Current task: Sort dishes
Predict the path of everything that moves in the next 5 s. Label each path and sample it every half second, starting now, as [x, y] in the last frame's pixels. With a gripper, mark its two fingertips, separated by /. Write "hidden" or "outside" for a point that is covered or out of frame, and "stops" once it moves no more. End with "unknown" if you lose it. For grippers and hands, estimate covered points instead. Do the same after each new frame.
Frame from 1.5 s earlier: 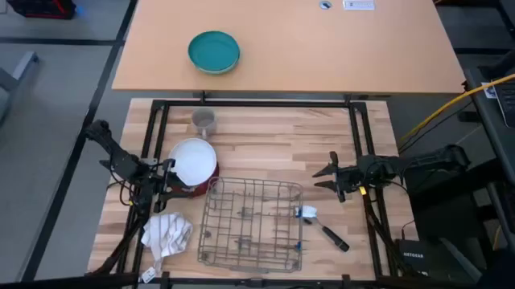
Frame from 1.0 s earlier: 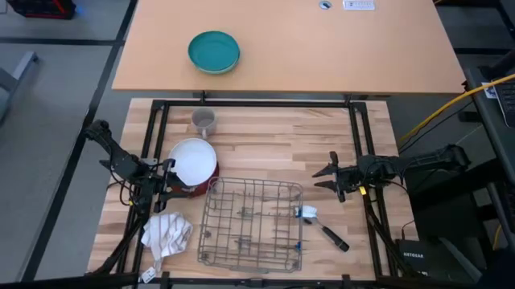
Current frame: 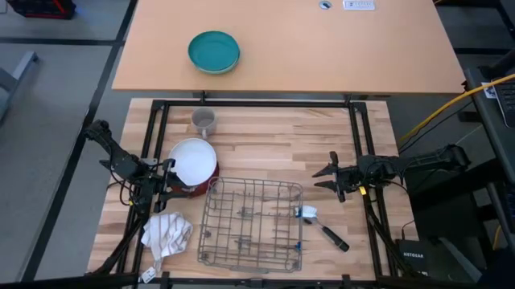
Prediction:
robot's left gripper: [189, 190]/[188, 197] [189, 190]/[188, 197] [188, 179]/[187, 186] [186, 155]/[186, 160] [185, 153]/[185, 158] [185, 152]/[185, 157] [179, 142]/[181, 148] [189, 179]/[189, 186] [189, 182]/[189, 188] [189, 179]/[190, 185] [189, 182]/[189, 182]
robot's right gripper: [314, 185]/[313, 177] [314, 185]/[313, 177] [314, 185]/[313, 177] [314, 181]/[312, 173] [314, 176]/[314, 167] [323, 173]/[324, 163] stops

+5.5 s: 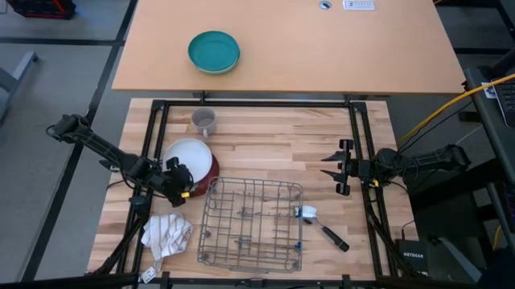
white plate: [188, 161] [192, 159] [190, 147] [208, 160] [226, 173] [240, 192] [245, 217] [248, 225] [250, 225] [253, 227] [256, 228]
robot's left gripper: [193, 184]/[193, 184] [195, 176]/[195, 176] [192, 161]/[192, 161] [190, 148]/[190, 148] [216, 173]/[216, 173] [229, 200]/[229, 200] [236, 223]/[236, 223] [243, 230]/[243, 230] [244, 227]/[244, 227] stops

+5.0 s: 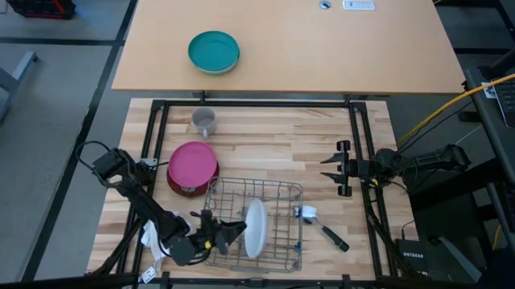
pink plate: [192, 165] [193, 165] [194, 165] [194, 165] [194, 165] [194, 165] [194, 163] [193, 162] [188, 160] [186, 158] [196, 147]
robot's left gripper: [245, 224]/[246, 226] [228, 211]/[229, 218] [190, 166]/[194, 174] [189, 155]/[192, 161] [181, 176]/[184, 182] [185, 182]/[187, 189] [187, 181]/[188, 188] [189, 181]/[191, 187] [190, 182]/[190, 182] [195, 182]/[195, 182] [201, 169]/[201, 169]
robot's right gripper: [321, 173]/[320, 163] [321, 173]/[320, 164] [319, 175]/[318, 165] [316, 178]/[315, 169] stops

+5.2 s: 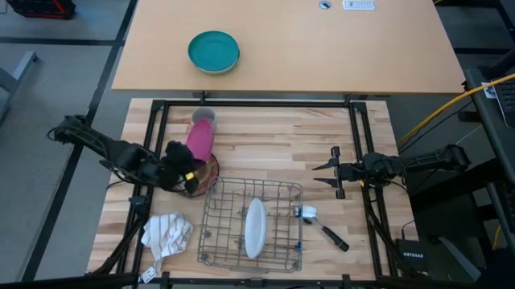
pink plate: [200, 142] [224, 141] [252, 176] [279, 219] [283, 224] [277, 226] [278, 228] [280, 229] [277, 229] stops
robot's left gripper: [205, 162]/[205, 162] [220, 155]/[220, 155] [245, 210]/[245, 210] [272, 243]/[272, 243] [278, 245]/[278, 245] [276, 244]/[276, 244] [278, 245]/[278, 245] [280, 244]/[280, 244] [277, 241]/[277, 241] [277, 238]/[277, 239] [276, 237]/[278, 240]

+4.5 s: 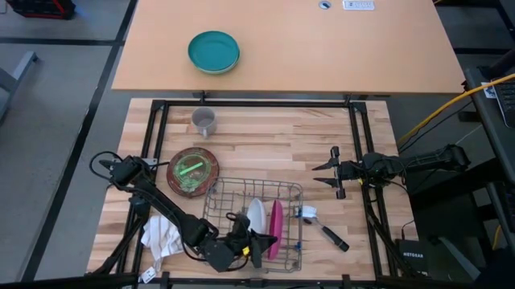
robot's left gripper: [277, 238]/[277, 239] [276, 237]/[278, 240] [272, 231]/[274, 236] [224, 177]/[226, 183] [186, 158]/[190, 163] [189, 174]/[192, 178] [189, 185]/[191, 189] [188, 184]/[190, 189] [187, 183]/[188, 188] [188, 179]/[189, 183] [194, 179]/[194, 180]

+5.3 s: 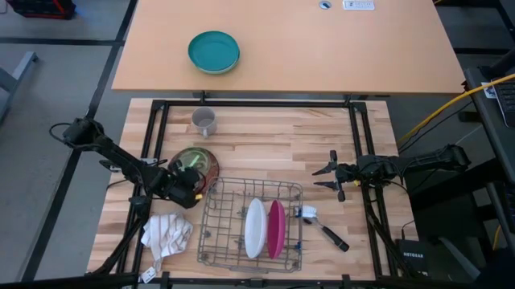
translucent green plate: [190, 166] [191, 169] [194, 164] [198, 154] [206, 140] [220, 160] [228, 185] [232, 207] [239, 221] stops
robot's left gripper: [197, 181]/[197, 181] [202, 182]/[202, 182] [202, 171]/[202, 171] [201, 164]/[201, 164] [203, 150]/[203, 150] [211, 165]/[211, 165] [220, 199]/[220, 199] [221, 217]/[221, 217] [229, 237]/[229, 237] stops

